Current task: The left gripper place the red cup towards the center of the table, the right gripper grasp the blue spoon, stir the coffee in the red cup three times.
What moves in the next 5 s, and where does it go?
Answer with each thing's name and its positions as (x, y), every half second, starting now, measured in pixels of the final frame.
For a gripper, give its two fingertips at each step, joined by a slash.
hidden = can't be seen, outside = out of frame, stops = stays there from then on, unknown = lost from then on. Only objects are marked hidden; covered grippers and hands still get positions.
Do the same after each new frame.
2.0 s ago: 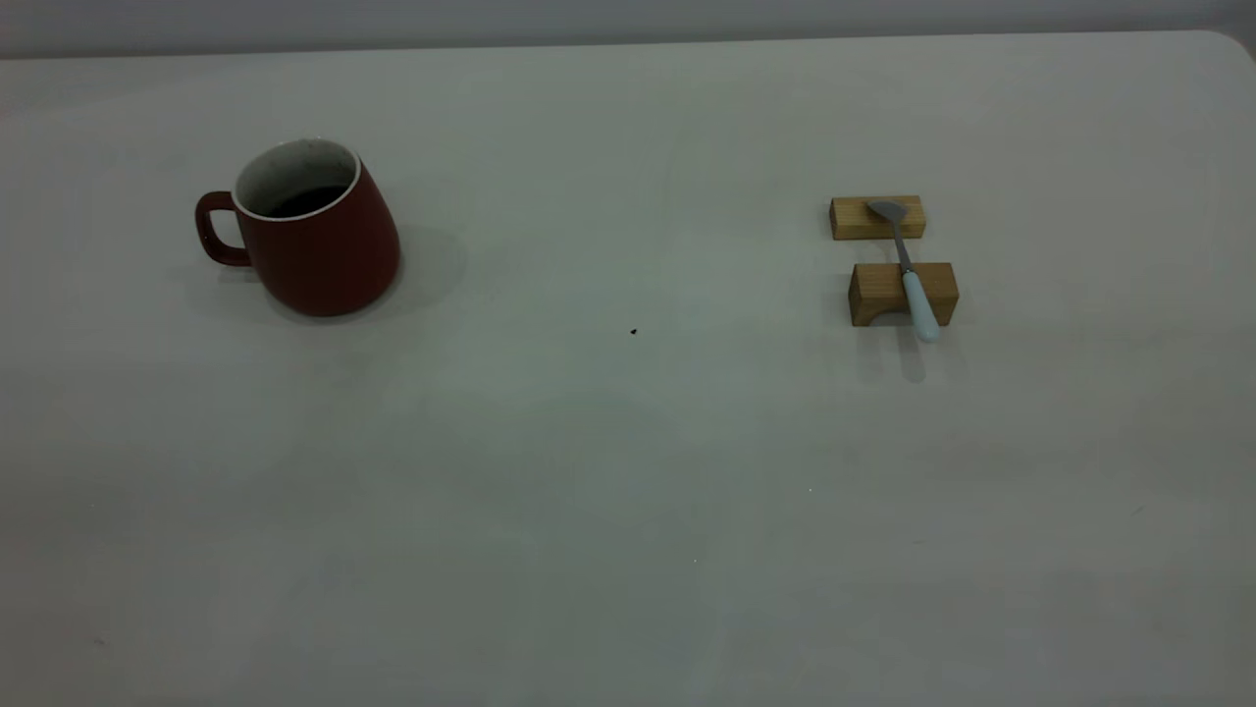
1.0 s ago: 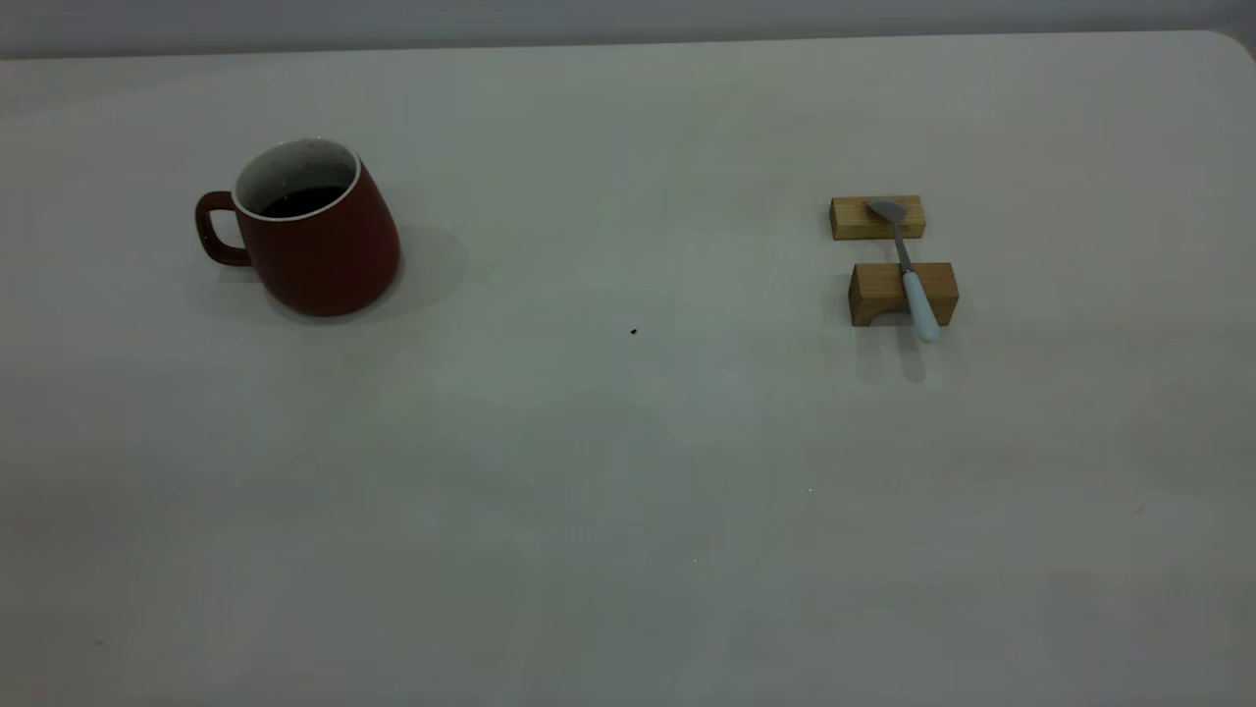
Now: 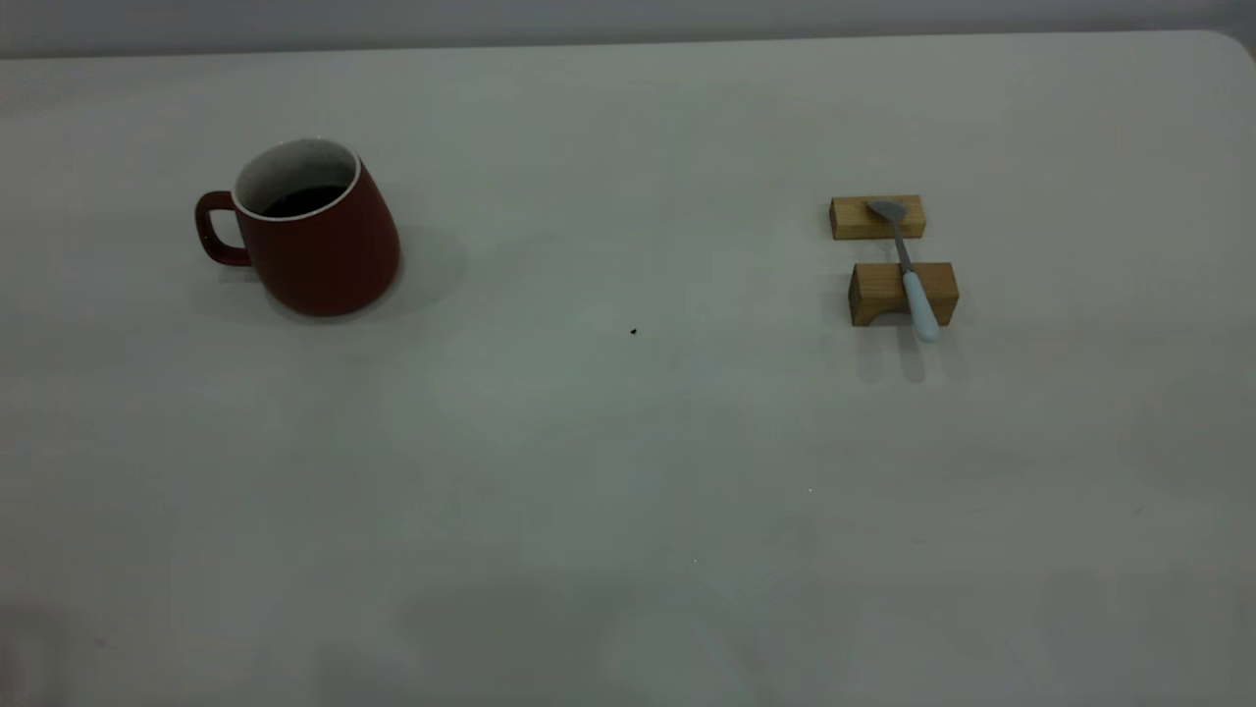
red cup: (310, 228) (310, 228) (310, 228) (310, 228) (318, 225) (432, 229) (505, 231) (560, 232) (571, 232) stops
robot's left gripper: outside outside (79, 115)/(115, 146) (186, 118)/(178, 166) (240, 200)/(226, 249) (374, 220)/(356, 273) (495, 222)/(485, 278) (474, 158)/(469, 215) outside outside outside

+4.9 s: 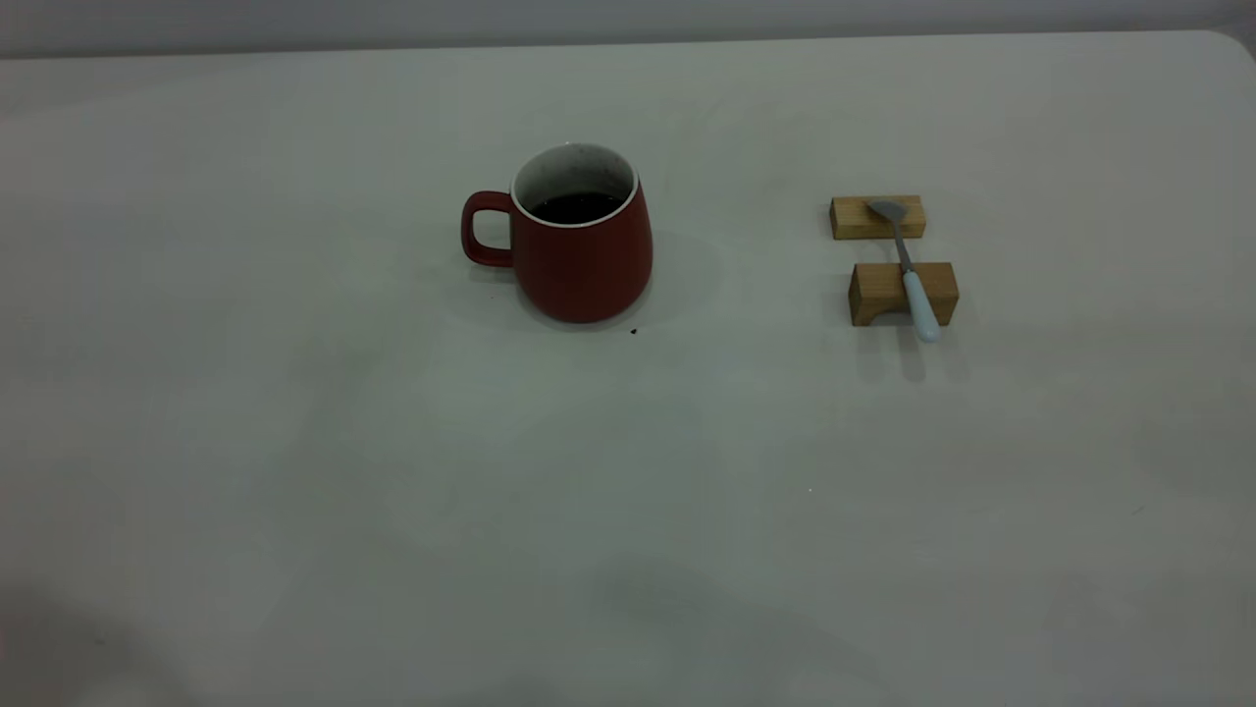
blue-handled spoon: (907, 271) (907, 271) (907, 271) (907, 271) (907, 271) (907, 271) (907, 271) (909, 265) (918, 241) (927, 218) (816, 114)
robot's right gripper: outside outside outside outside outside (1129, 57)/(1217, 88) (862, 247)/(937, 259) (883, 292)/(957, 293) (876, 344)/(945, 344) (908, 347)/(925, 347) (774, 157)/(793, 167)

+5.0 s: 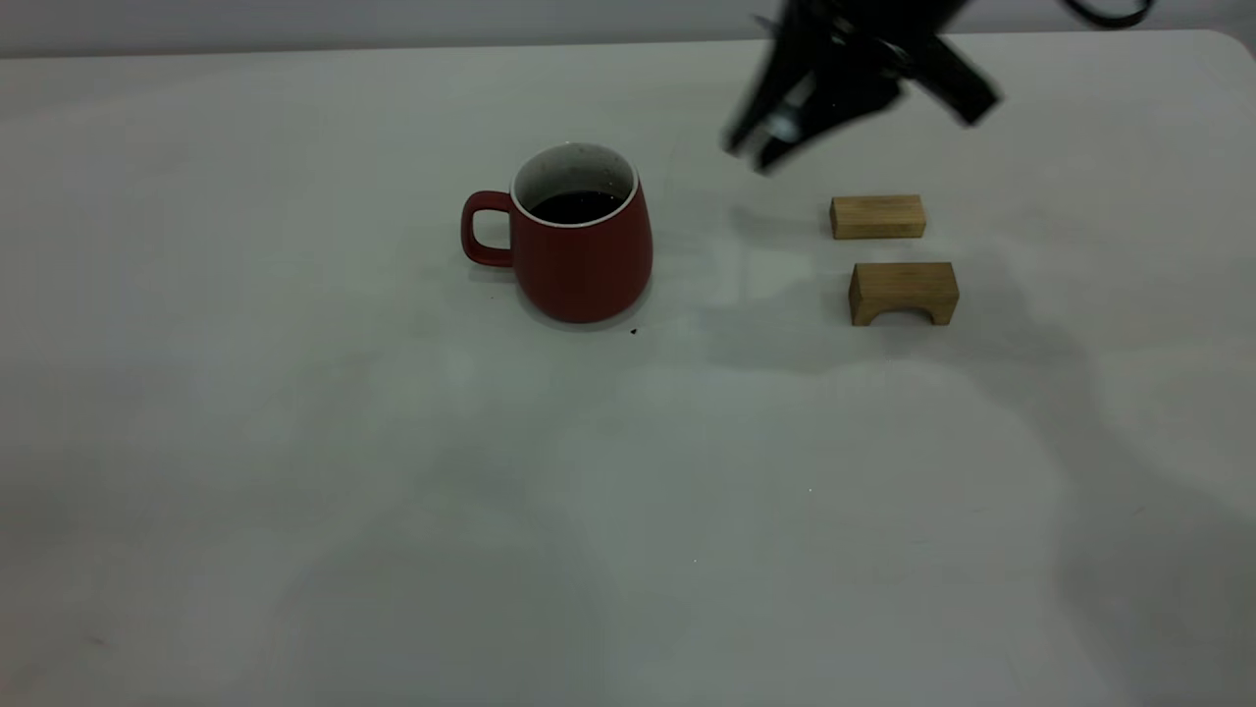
blue-handled spoon: (797, 98) (693, 23) hidden (665, 26) (633, 17) (578, 21) (540, 57) (549, 107) (554, 130) (549, 135) (590, 107)
robot's right gripper: (748, 145)/(766, 157) (624, 41)/(638, 63) outside/(617, 24) outside outside outside outside outside/(467, 1) (478, 22)/(475, 33) (476, 53)/(473, 64) (540, 38)/(538, 49)

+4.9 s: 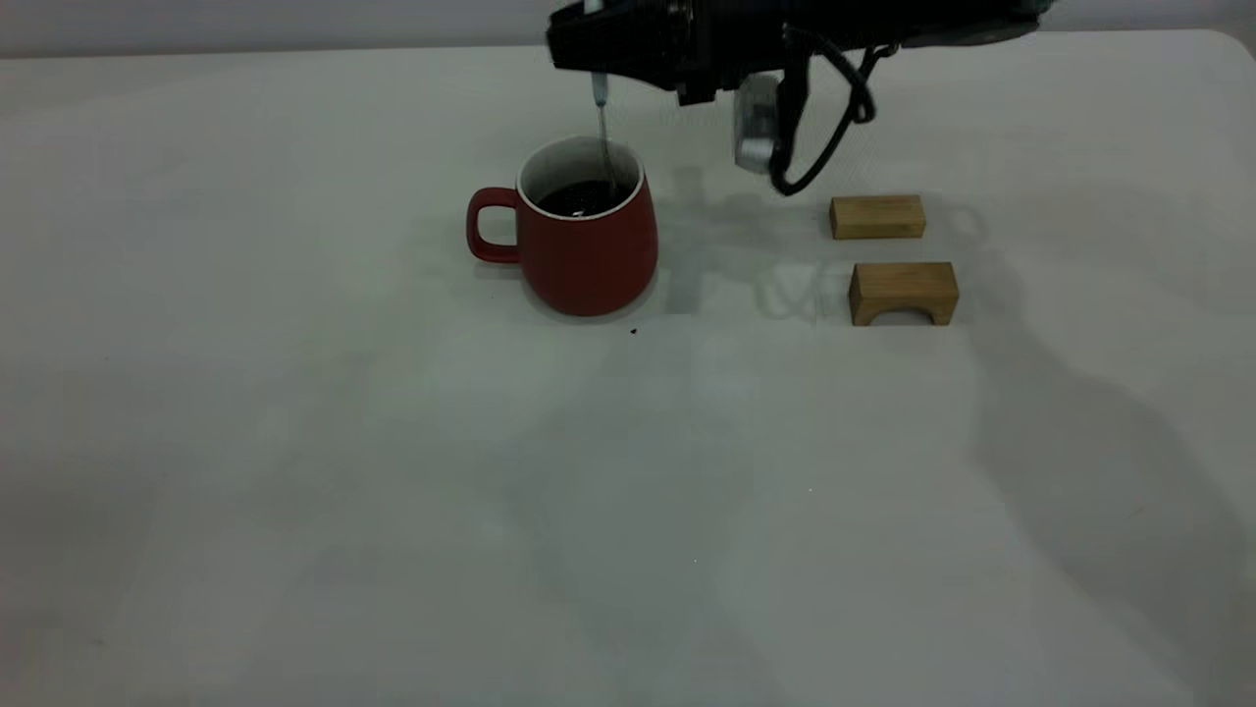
blue-handled spoon: (600, 106) (538, 112) (544, 121) (549, 129) (560, 139) (588, 152) (603, 157) stops
robot's right gripper: (559, 34)/(556, 45) (496, 40)/(494, 51) (476, 57)/(473, 68) (547, 64)/(544, 74) (506, 86)/(503, 95) (500, 69)/(498, 109) (506, 81)/(535, 144) (755, 126)/(802, 142) outside outside outside

